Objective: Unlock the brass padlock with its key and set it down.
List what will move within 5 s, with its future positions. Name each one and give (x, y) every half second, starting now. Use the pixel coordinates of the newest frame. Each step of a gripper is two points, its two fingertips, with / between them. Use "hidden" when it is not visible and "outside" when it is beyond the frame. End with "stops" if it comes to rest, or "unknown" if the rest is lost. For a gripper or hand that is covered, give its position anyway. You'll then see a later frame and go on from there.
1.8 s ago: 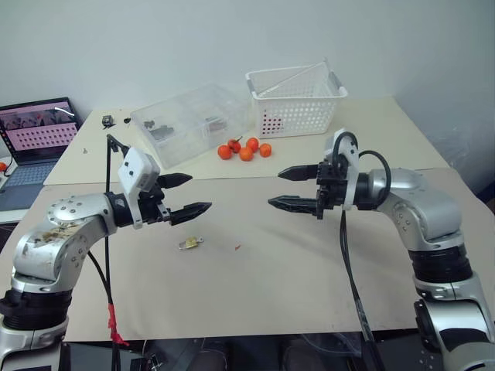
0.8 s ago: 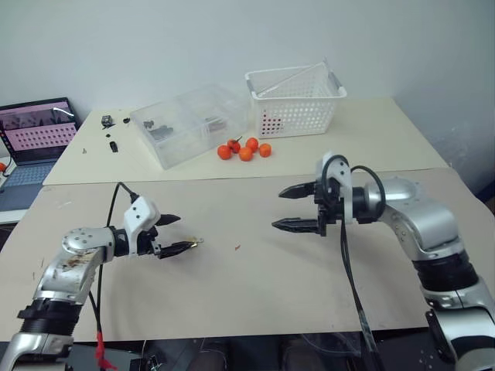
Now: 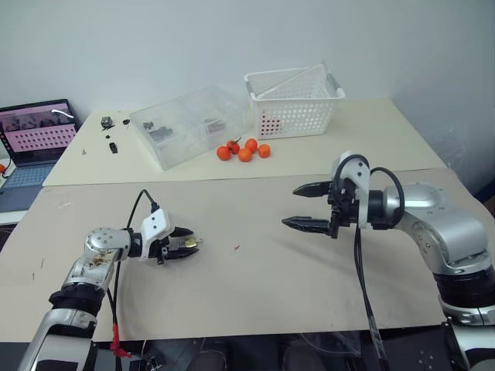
brass padlock: (189, 243) (208, 219) (229, 201) (242, 201) (245, 208) (249, 215) (250, 217) (249, 217) (248, 217) (248, 218) (246, 222)
small silver key: (200, 240) (219, 217) (240, 201) (254, 202) (257, 210) (261, 217) (262, 221) (261, 221) (260, 222) (259, 222) (258, 227)
left gripper: (193, 233)/(199, 250) (214, 213)/(217, 223) (235, 199)/(238, 206) (249, 202)/(250, 206) (253, 209)/(253, 214) (256, 216)/(256, 221) (257, 219)/(257, 225) (257, 218)/(256, 225) (256, 217)/(255, 226) (256, 218)/(256, 226) (254, 224)/(254, 230)
right gripper: (292, 192)/(282, 221) (291, 190)/(280, 220) (284, 186)/(276, 220) (272, 198)/(269, 234) (268, 205)/(266, 230) (264, 212)/(263, 226) (262, 216)/(261, 225) (260, 217)/(259, 224) (259, 219)/(257, 223) (259, 198)/(255, 218) (265, 196)/(261, 226)

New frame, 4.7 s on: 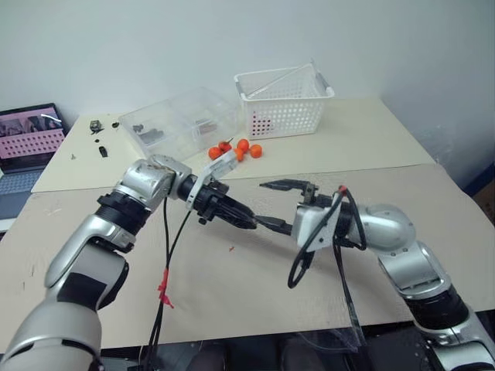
brass padlock: (247, 219) (245, 225) (249, 223) (255, 221) (260, 220) (263, 223) (263, 222) (261, 221) (259, 220) stops
small silver key: (258, 223) (258, 229) (263, 226) (268, 225) (273, 223) (276, 226) (276, 226) (274, 225) (273, 223) stops
left gripper: (256, 220)/(257, 227) (252, 226)/(252, 233) (256, 224)/(256, 231) (261, 221)/(261, 229) (266, 219)/(266, 226) (270, 222)/(270, 230) (270, 222)/(270, 230) (268, 219)/(268, 229) (268, 214)/(264, 231) (259, 184)/(256, 196) (255, 190)/(255, 195)
right gripper: (259, 185)/(254, 217) (269, 204)/(266, 233) (268, 207)/(265, 230) (266, 211)/(265, 228) (265, 214)/(264, 225) (263, 205)/(260, 230) (262, 212)/(259, 231) (263, 219)/(260, 229) (261, 215)/(259, 224) (261, 213)/(259, 222) (261, 211)/(259, 221)

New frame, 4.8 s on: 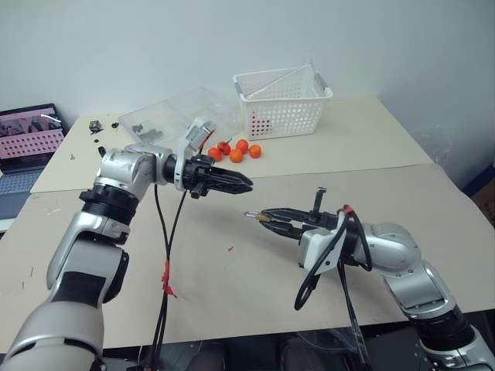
brass padlock: (260, 216) (260, 216) (262, 211) (263, 208) (262, 209) (263, 208) (255, 216) (246, 230) (252, 239) (267, 241) (276, 242)
small silver key: (274, 220) (274, 219) (276, 214) (277, 210) (276, 212) (276, 211) (271, 214) hidden (270, 239) (277, 238) (285, 238)
left gripper: (253, 184)/(252, 189) (259, 200)/(259, 203) (258, 208)/(258, 211) (257, 214)/(256, 217) (255, 213)/(254, 216) (237, 213)/(235, 225) (216, 213)/(216, 235) (207, 212)/(209, 240) (205, 211)/(208, 242) (209, 212)/(212, 244) (208, 204)/(212, 237)
right gripper: (261, 211)/(259, 221) (261, 210)/(259, 220) (264, 206)/(261, 216) (264, 202)/(262, 212) (262, 203)/(260, 213) (263, 203)/(261, 213) (255, 212)/(254, 221) (246, 227)/(245, 234) (250, 227)/(254, 243) (280, 222)/(288, 245) (296, 221)/(298, 247)

